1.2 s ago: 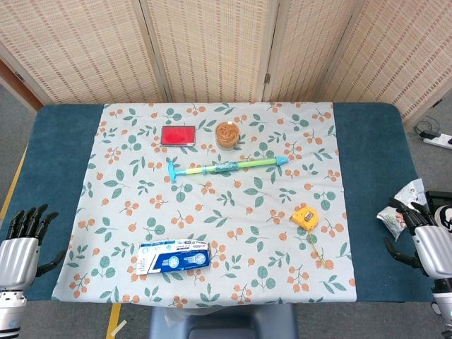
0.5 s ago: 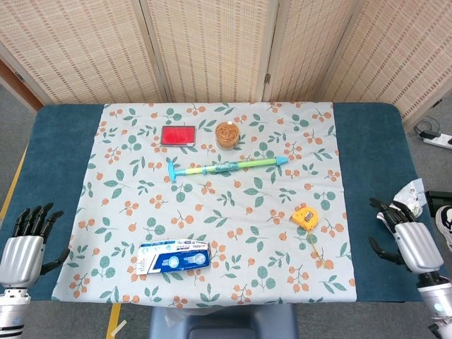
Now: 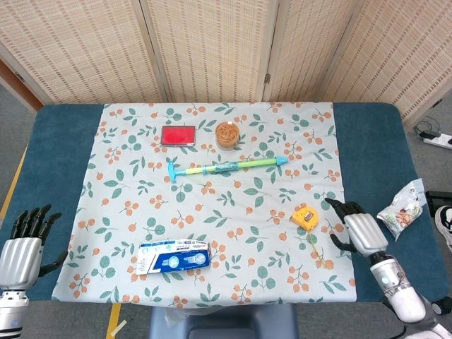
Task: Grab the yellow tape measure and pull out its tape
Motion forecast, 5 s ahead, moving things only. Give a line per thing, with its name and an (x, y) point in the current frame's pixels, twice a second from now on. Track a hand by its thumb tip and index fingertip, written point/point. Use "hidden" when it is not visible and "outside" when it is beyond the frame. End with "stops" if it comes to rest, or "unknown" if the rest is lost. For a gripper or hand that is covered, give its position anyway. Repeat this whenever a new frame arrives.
yellow tape measure: (305, 218) (305, 218) (306, 218) (308, 217) (307, 217) (301, 211) (264, 202) (224, 197) (208, 192) stops
left robot hand: (67, 251)/(61, 214) (67, 251)/(61, 215) (66, 251)/(61, 215) (68, 250)/(64, 215) (65, 252)/(60, 216) (77, 243)/(72, 207) (120, 220)/(120, 183) (166, 207)/(170, 166) (191, 205)/(199, 164) (199, 202)/(207, 163) (198, 200)/(206, 164)
right robot hand: (331, 235)/(326, 199) (309, 231)/(305, 193) (304, 229)/(300, 192) (312, 229)/(307, 194) (310, 227)/(303, 201) (302, 223)/(298, 198) (265, 214)/(261, 188) (224, 209)/(220, 183) (208, 205)/(205, 178) stops

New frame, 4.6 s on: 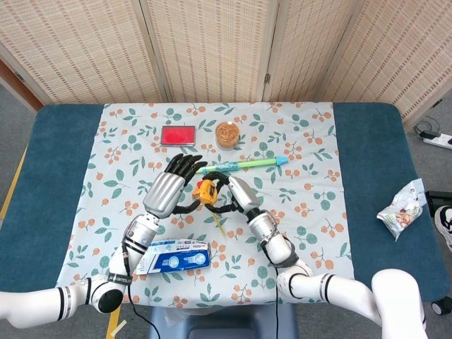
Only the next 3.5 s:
yellow tape measure: (206, 192) (207, 193) (207, 194) (206, 194) (207, 191) (210, 190) (226, 190) (255, 197)
left robot hand: (200, 201)/(208, 163) (198, 199)/(205, 164) (197, 195)/(201, 168) (192, 193)/(196, 177) (194, 192)/(195, 186) (190, 186)/(190, 183) (173, 177)/(172, 173) (142, 165)/(140, 162)
right robot hand: (205, 205)/(203, 178) (206, 205)/(204, 179) (206, 206)/(204, 180) (206, 206)/(204, 180) (206, 203)/(205, 178) (209, 202)/(207, 177) (226, 202)/(224, 177) (255, 208)/(253, 184)

